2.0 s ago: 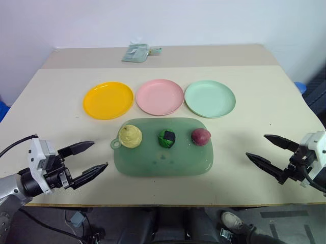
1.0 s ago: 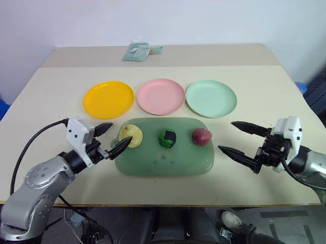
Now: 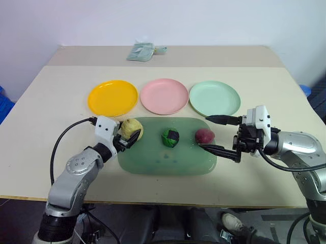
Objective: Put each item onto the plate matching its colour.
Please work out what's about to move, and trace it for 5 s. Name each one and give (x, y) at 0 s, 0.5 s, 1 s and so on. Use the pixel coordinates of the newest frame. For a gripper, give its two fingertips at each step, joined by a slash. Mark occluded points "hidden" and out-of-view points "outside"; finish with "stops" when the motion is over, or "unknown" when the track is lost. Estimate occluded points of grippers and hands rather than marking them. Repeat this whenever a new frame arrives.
pale yellow pear: (131, 130) (105, 129) hidden (96, 133) (98, 131) (98, 129) (97, 129) (89, 96) (110, 95) (114, 93) (111, 94)
left gripper: (123, 122)/(141, 129) (106, 83)/(119, 81) (98, 84)/(123, 84) (78, 102)/(103, 103) (72, 122)/(98, 124) (84, 123)/(106, 126) (87, 125)/(105, 127) (77, 93)/(98, 94) (101, 90)/(120, 91) (117, 98)/(135, 108) (140, 113)/(151, 130)
right gripper: (205, 118)/(198, 145) (203, 104)/(193, 128) (202, 106)/(192, 129) (200, 108)/(190, 131) (197, 110)/(188, 132) (196, 108)/(186, 131) (196, 108)/(186, 130) (197, 107)/(187, 130) (198, 106)/(187, 128) (214, 114)/(200, 135) (218, 118)/(201, 138)

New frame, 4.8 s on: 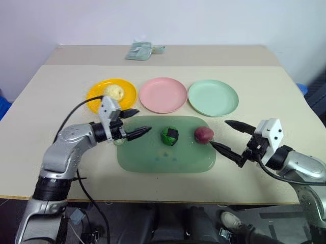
pale yellow pear: (114, 94) (107, 95) (109, 95) (110, 95) (110, 95) (108, 95) (106, 95) (106, 96) (108, 95) stops
green vegetable with black patch: (170, 136) (166, 136) (166, 136) (167, 137) (167, 121) (186, 93) (206, 86) (213, 89) (216, 89) stops
reddish purple round fruit: (204, 135) (199, 134) hidden hidden (203, 135) (202, 134) (201, 133) (200, 133) (203, 134) (204, 133) (187, 103)
left gripper: (140, 111)/(152, 128) (141, 115)/(149, 134) (131, 128)/(138, 151) (123, 138)/(130, 163) (131, 122)/(144, 143) (141, 111)/(158, 127) (145, 111)/(162, 126) (141, 127)/(153, 147) (138, 142)/(143, 168) (136, 142)/(143, 168) (128, 120)/(144, 135)
right gripper: (224, 121)/(209, 141) (208, 114)/(190, 134) (188, 120)/(173, 138) (170, 126)/(159, 142) (169, 115)/(162, 127) (187, 87)/(181, 97) (206, 77)/(195, 87) (214, 97)/(200, 110) (204, 119)/(194, 134) (198, 124)/(190, 133) (183, 94)/(174, 102)

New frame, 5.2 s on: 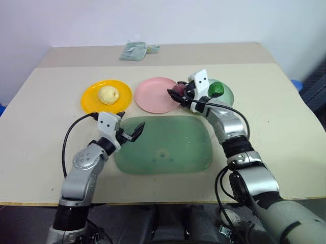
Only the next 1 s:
reddish purple round fruit: (180, 91) (165, 99) (168, 101)
left gripper: (125, 111)/(145, 122) (117, 115)/(140, 121) (116, 124)/(136, 136)
right gripper: (177, 82)/(167, 89) (167, 88)/(150, 97) (193, 101)/(179, 116)

